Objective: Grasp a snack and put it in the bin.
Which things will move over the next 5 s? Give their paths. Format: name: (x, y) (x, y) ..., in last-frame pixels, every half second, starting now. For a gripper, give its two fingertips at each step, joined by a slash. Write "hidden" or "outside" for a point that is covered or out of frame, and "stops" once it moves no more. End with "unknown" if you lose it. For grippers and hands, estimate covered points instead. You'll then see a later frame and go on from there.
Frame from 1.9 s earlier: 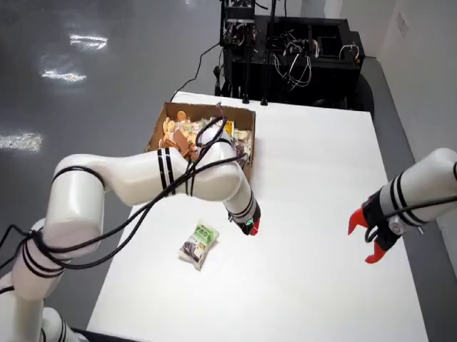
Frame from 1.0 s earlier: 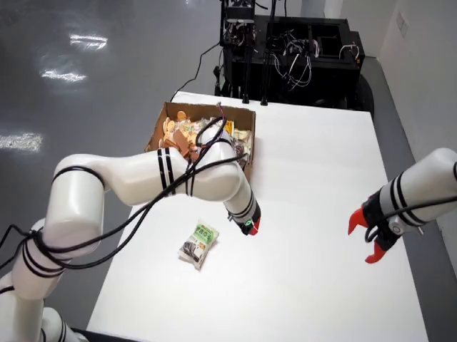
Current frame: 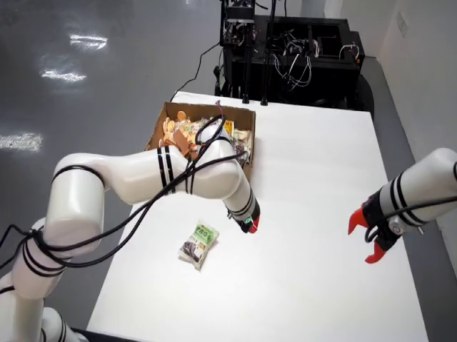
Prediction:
left gripper: (253, 233)/(246, 217) (253, 228)/(245, 213) (247, 217)/(239, 203) (233, 220)/(224, 204) (222, 233)/(213, 214) (216, 237)/(208, 218) (209, 242)/(202, 222) (204, 251)/(192, 228) (206, 256)/(192, 234) (207, 253)/(196, 236) (205, 250)/(197, 237)

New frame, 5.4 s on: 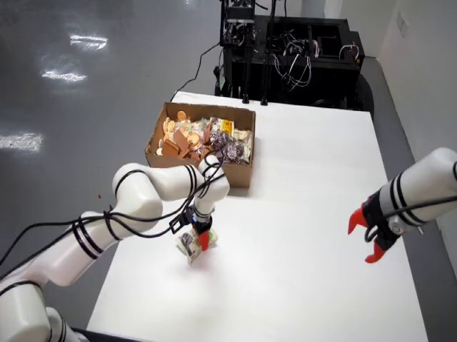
green and white snack packet: (196, 242) (201, 239) (209, 239) (209, 223) (210, 202) (212, 175) (214, 148) (214, 124) (215, 122) (218, 135) (220, 147)
left gripper: (204, 250)/(199, 239) (206, 251)/(201, 239) (214, 249)/(209, 237) (213, 231)/(209, 220) (213, 209)/(210, 199) (215, 182)/(212, 172) (218, 155)/(214, 145) (217, 128)/(213, 120) (217, 122)/(209, 115) (217, 130)/(204, 122) (218, 137)/(200, 130)

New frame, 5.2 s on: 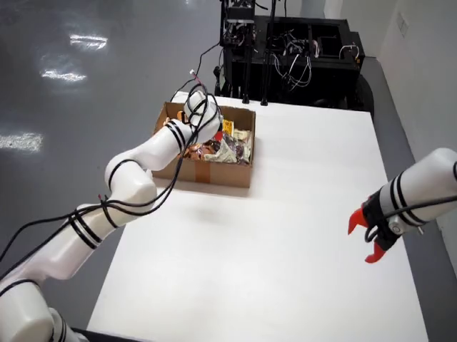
left gripper: (218, 140)/(198, 133) (220, 145)/(200, 137) (226, 146)/(207, 138) (232, 147)/(213, 139) (236, 155)/(217, 145) (236, 178)/(221, 166) (236, 211)/(225, 197) (238, 229)/(229, 214) (247, 226)/(237, 211) stops

